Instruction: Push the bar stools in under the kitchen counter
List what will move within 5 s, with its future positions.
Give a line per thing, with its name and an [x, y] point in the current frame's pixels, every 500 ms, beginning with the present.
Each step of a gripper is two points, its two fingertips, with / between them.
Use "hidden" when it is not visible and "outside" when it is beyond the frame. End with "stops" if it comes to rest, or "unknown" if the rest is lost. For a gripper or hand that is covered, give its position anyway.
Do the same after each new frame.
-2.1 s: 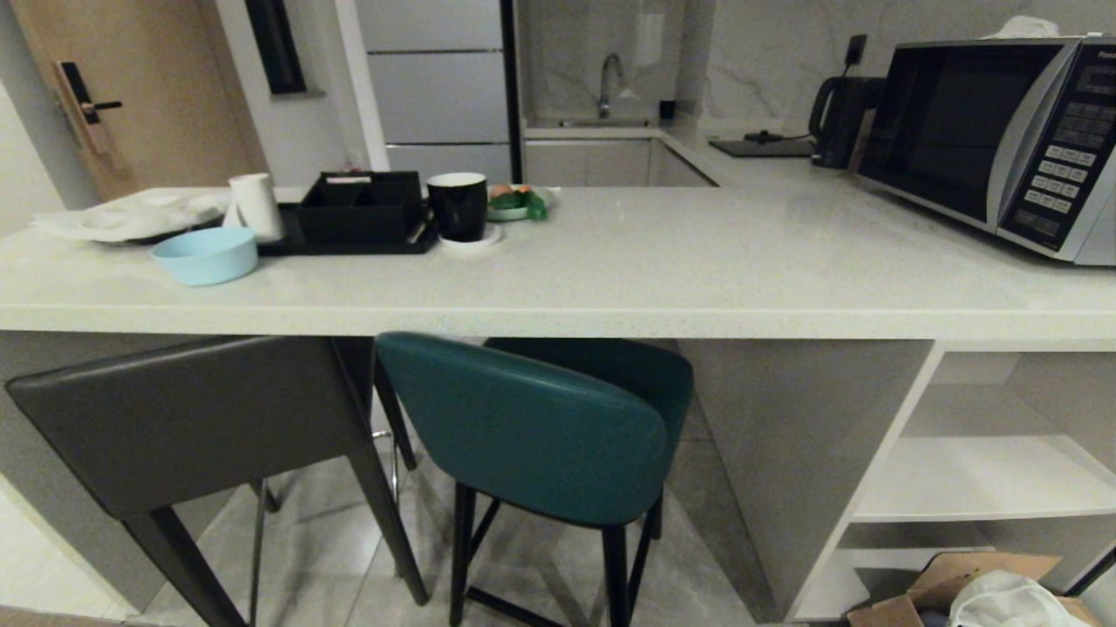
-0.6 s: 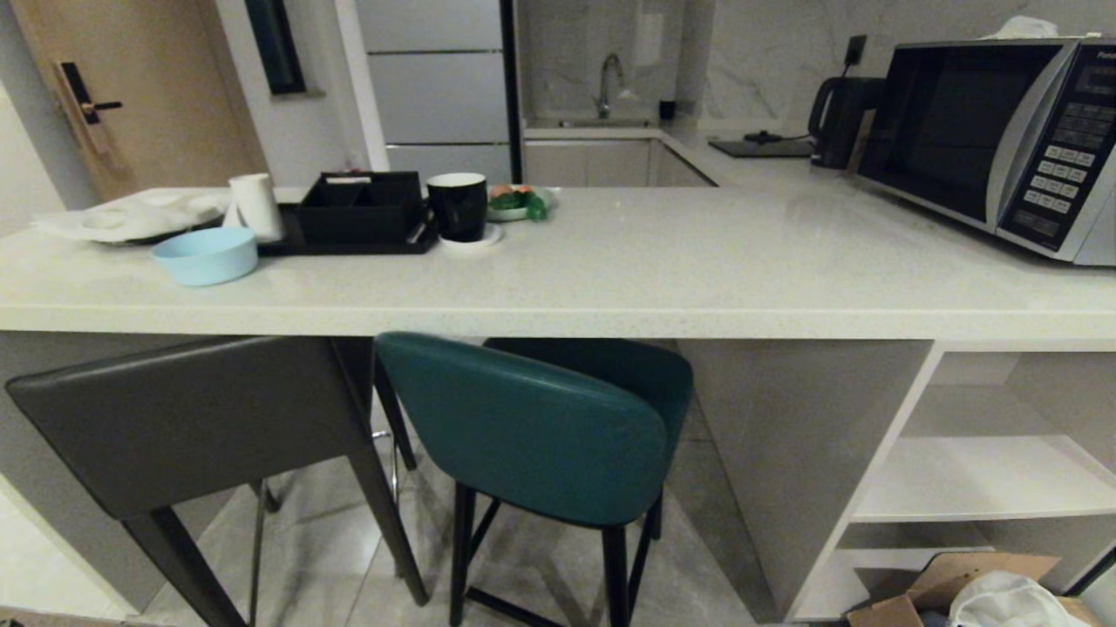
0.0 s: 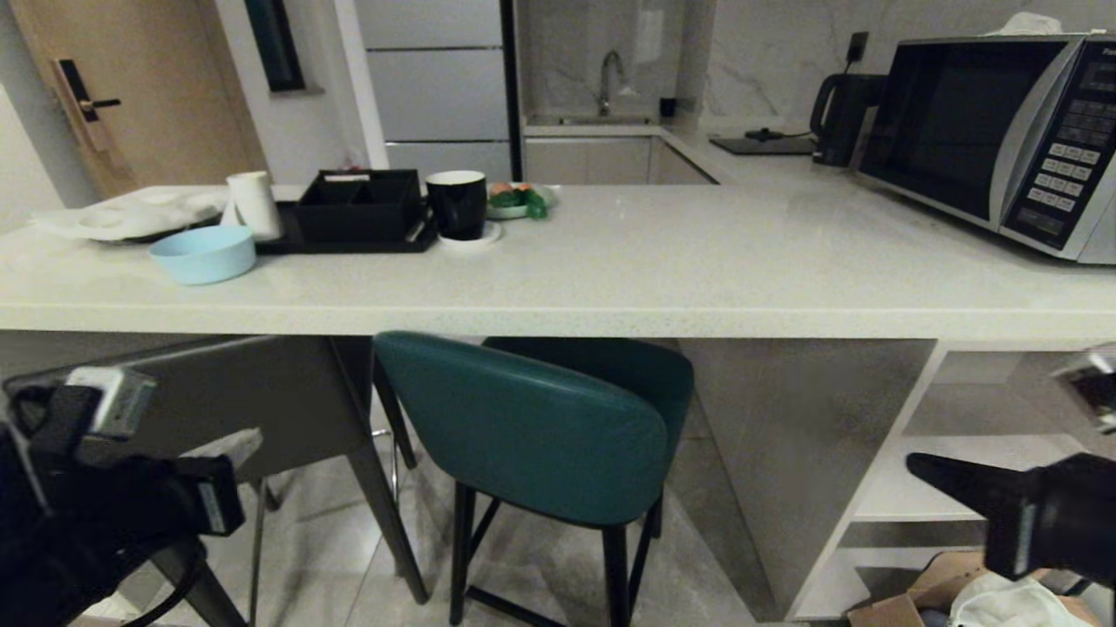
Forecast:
teal bar stool: [548, 463] [548, 463] [548, 463] [548, 463] [550, 463] [574, 465] [600, 466] [617, 467] [625, 467] [632, 467] [635, 467]
robot's left gripper: [262, 406]/[265, 406] [367, 362]/[369, 362] [383, 357]/[385, 358] [398, 333]/[400, 334] [427, 324]/[429, 325] [464, 345]/[466, 345] [472, 362]/[474, 363] [445, 330]/[447, 331] [472, 315]/[474, 316] [509, 337]/[511, 338] [506, 354]/[508, 355]
robot's right gripper: [914, 421]/[915, 421] [761, 413]/[763, 412] [701, 429]/[703, 429] [687, 447]/[689, 446] [670, 444]/[671, 444] [653, 438]/[655, 437] [703, 432]/[705, 432] [791, 415]/[792, 415] [777, 404]/[778, 404] [783, 392]/[785, 392] [827, 383]/[829, 383]

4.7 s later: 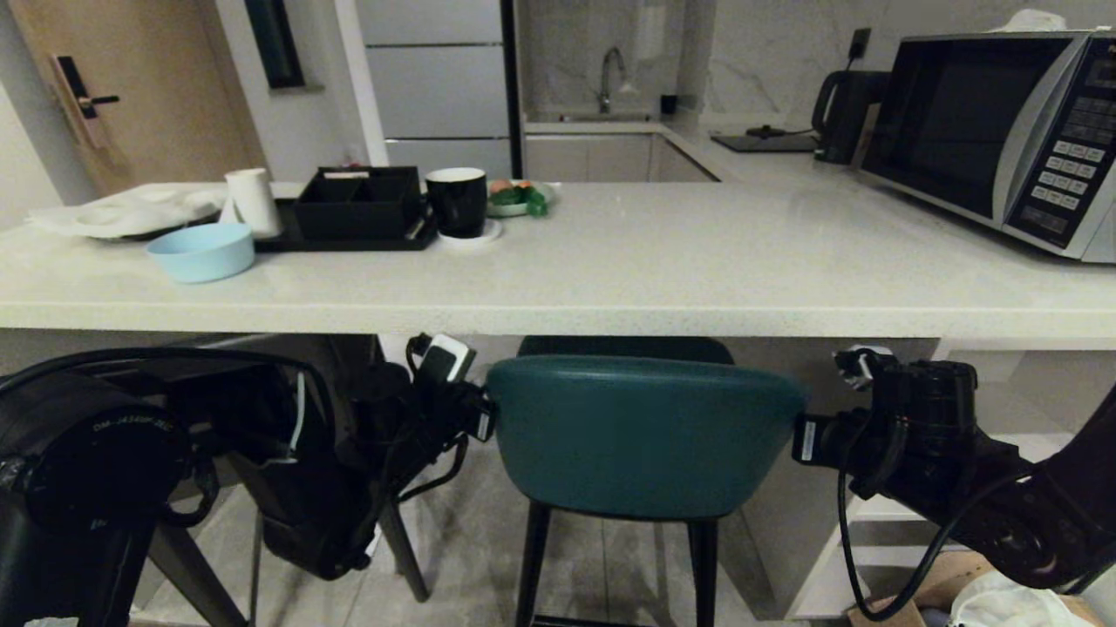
teal bar stool: [635, 467] [636, 468] [636, 468] [636, 468] [636, 468] [635, 468] [632, 468] [622, 459] [610, 442] stops
robot's left gripper: [511, 348]/[513, 349] [503, 352]/[505, 353] [475, 344]/[477, 345] [475, 351]/[477, 352] [469, 374]/[471, 374] [487, 363]/[489, 364] [484, 370]/[486, 370] [494, 381]/[496, 382] [492, 378]/[494, 379] [457, 362]/[459, 362] [447, 337]/[449, 337]
robot's right gripper: [801, 388]/[803, 388] [825, 381]/[826, 381] [807, 372]/[809, 372] [802, 370]/[804, 370] [805, 379]/[807, 379] [796, 366]/[797, 366] [773, 368]/[774, 368] [769, 367]/[771, 367] [771, 366]/[772, 366] [780, 364]/[781, 364] [783, 357]/[784, 357]

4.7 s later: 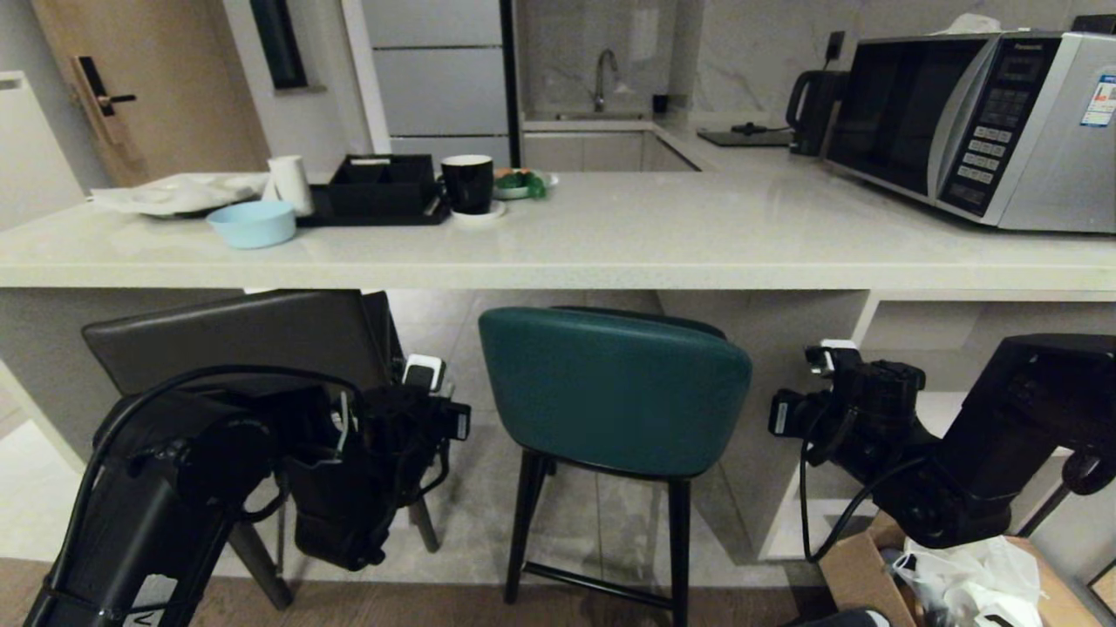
teal bar stool: [610, 442] [614, 450] [617, 457] [621, 464] [626, 468] [631, 472] [635, 474] stops
robot's left gripper: [456, 360]/[458, 360] [443, 324]/[445, 324] [441, 344]/[443, 344] [433, 357]/[435, 358] [439, 342]/[441, 342] [466, 315]/[467, 315] [487, 311]/[489, 311] [515, 326]/[517, 326] [514, 358]/[516, 359] [505, 374]/[507, 374] [504, 377]/[506, 377]
robot's right gripper: [781, 363]/[782, 363] [782, 356]/[783, 356] [785, 368]/[787, 368] [794, 372]/[795, 373] [797, 378]/[798, 378] [788, 366]/[789, 367] [771, 370]/[773, 370] [771, 381]/[773, 381] [769, 384]/[770, 384] [762, 382]/[763, 382] [756, 385]/[757, 385]

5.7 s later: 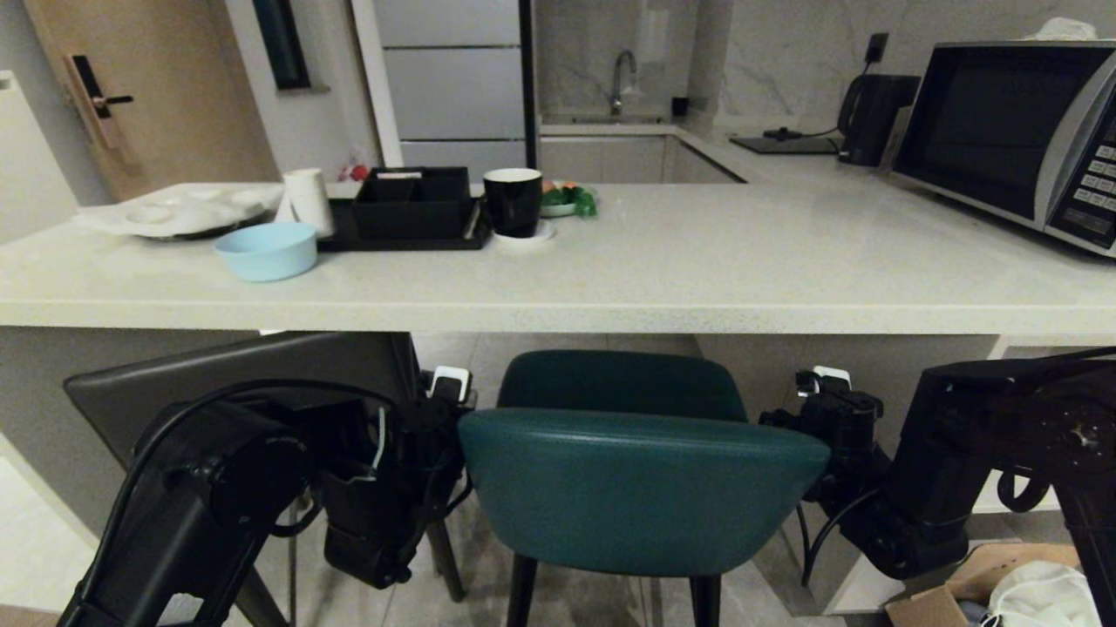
robot's left gripper: [503, 380]/[505, 381] [502, 383]/[504, 383] [503, 384]/[505, 384] [500, 387]/[502, 387] [500, 388]/[502, 388] [501, 389]/[503, 390] [496, 392]/[498, 392] [440, 376]/[442, 376] [419, 354]/[421, 354] [322, 296]/[325, 295] [72, 205]/[77, 204]
robot's right gripper: [754, 386]/[755, 386] [756, 385]/[757, 386] [756, 386]/[757, 386] [756, 386]/[757, 386] [756, 386]/[757, 386] [757, 388]/[758, 388] [760, 386]/[762, 386] [794, 365]/[795, 365] [807, 358]/[808, 358] [875, 307]/[877, 307] [1094, 199]/[1097, 199]

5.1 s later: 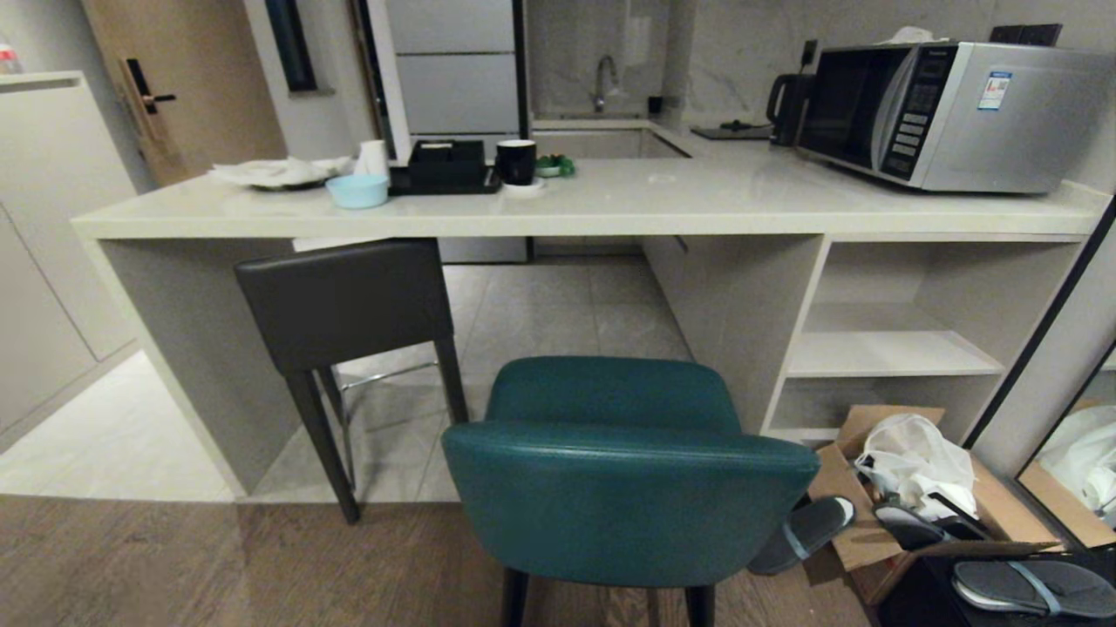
teal bar stool: [623, 488] [623, 488] [623, 488] [623, 488] [623, 488] [619, 479] [614, 467] [661, 470] [729, 474] [797, 474] [858, 474]

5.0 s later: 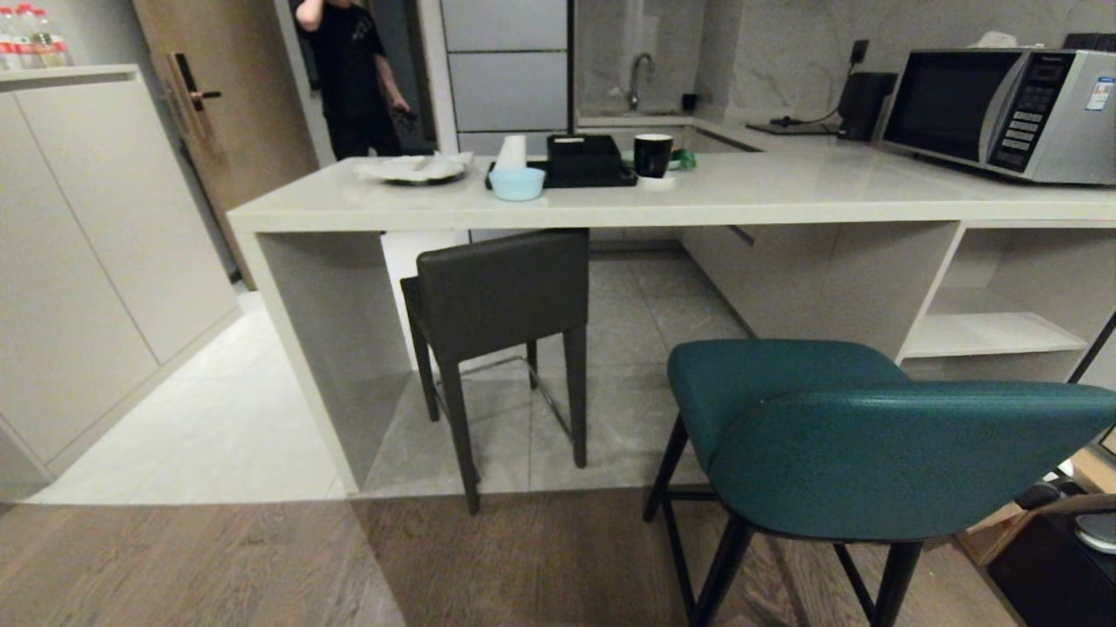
teal bar stool: [858, 474] [888, 471] [917, 468] [931, 452] [934, 438] [959, 459] [987, 492] [1013, 521] [1031, 536] [1037, 540] [1039, 540]

